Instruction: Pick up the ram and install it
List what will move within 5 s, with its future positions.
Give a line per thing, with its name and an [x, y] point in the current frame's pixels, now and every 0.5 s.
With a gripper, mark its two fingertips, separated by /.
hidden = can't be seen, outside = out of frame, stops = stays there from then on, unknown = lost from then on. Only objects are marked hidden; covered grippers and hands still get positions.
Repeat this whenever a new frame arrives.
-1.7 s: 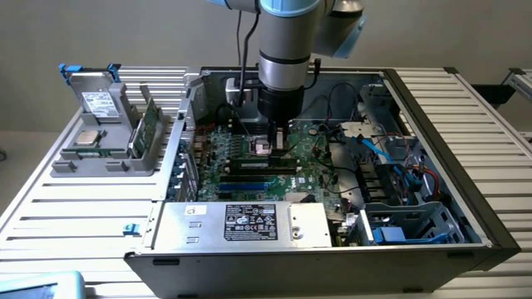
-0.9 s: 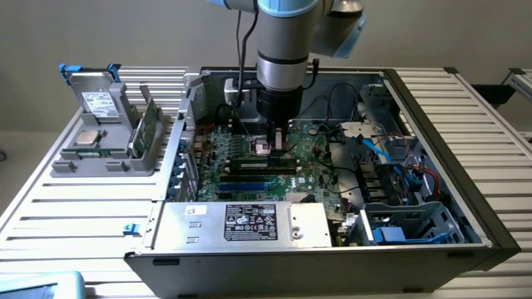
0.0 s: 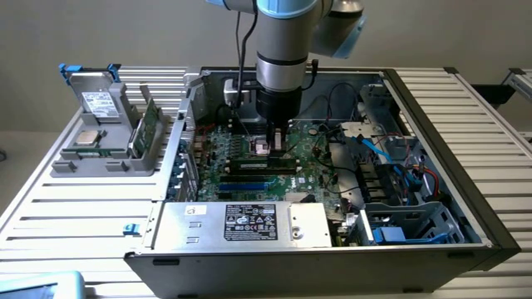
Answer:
gripper: [272, 160]/[272, 161] [272, 160]/[272, 161] [272, 160]/[272, 162] [272, 161]/[272, 162] [272, 161]/[272, 162] [272, 161]/[272, 163] [276, 157]/[276, 161] [282, 152]/[282, 155] stops

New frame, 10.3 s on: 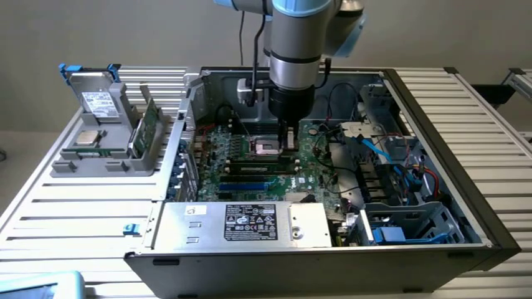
gripper: [283, 160]/[283, 161] [276, 159]/[277, 160] [270, 159]/[270, 160] [262, 159]/[262, 160] [259, 160]/[259, 160] stops

